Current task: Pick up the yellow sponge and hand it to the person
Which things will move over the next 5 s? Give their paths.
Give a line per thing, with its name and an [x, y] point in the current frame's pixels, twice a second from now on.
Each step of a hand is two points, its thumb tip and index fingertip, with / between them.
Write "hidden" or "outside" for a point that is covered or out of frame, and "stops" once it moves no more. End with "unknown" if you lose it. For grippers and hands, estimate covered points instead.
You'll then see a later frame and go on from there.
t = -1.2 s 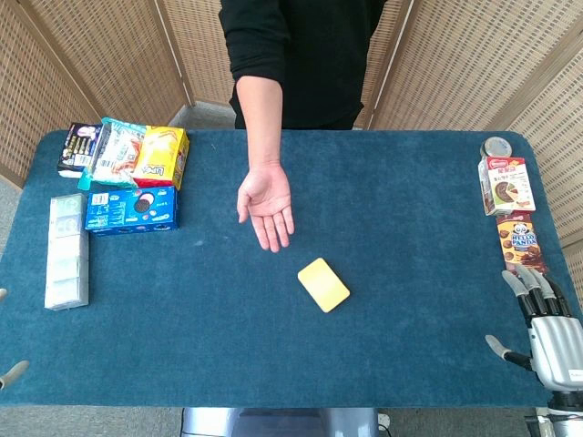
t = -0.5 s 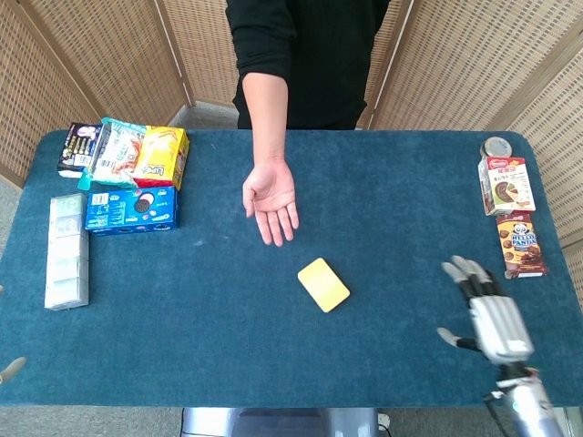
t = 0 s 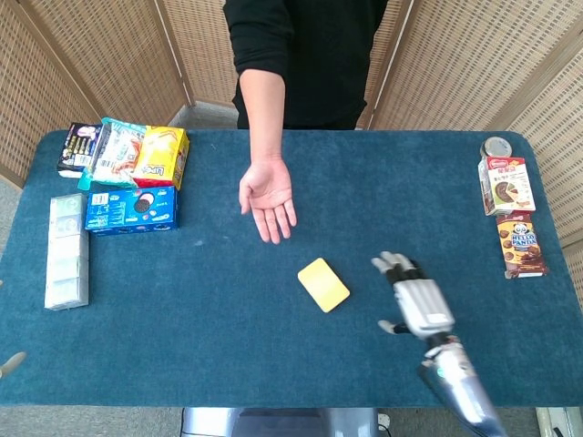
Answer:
yellow sponge: [323, 285] [323, 285] [323, 285] [323, 285] [323, 285] [323, 288] [330, 288] [352, 258] [342, 225] [309, 219] [296, 219]
right robot hand: [380, 322]/[373, 259] [335, 321]/[325, 261] [319, 317]/[311, 258] [310, 314]/[305, 257] [311, 308]/[307, 251] [313, 305]/[308, 255] [321, 301]/[316, 259] [342, 272]/[340, 226] [330, 240]/[331, 190] [297, 234]/[298, 181] [282, 232]/[285, 170]
human hand: [243, 214]/[266, 241] [242, 215]/[266, 241] [242, 217]/[269, 244] [244, 220]/[270, 246] [244, 221]/[271, 248] [236, 220]/[268, 248] [233, 221]/[269, 249] [234, 222]/[273, 250] [243, 224]/[282, 251] [251, 224]/[291, 251] [251, 223]/[291, 250]

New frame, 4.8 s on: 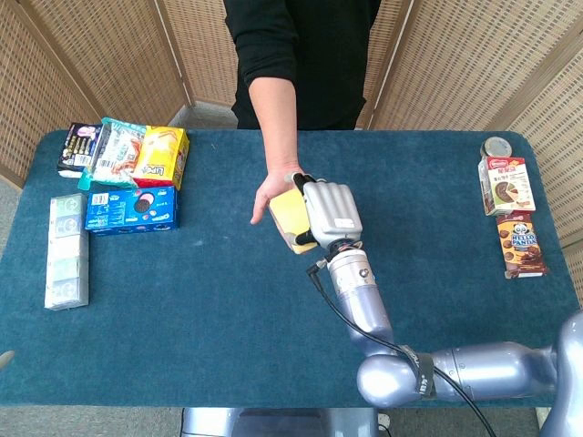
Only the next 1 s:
right robot hand: [285, 234]/[286, 178] [275, 229]/[283, 153] [335, 227]/[352, 142]

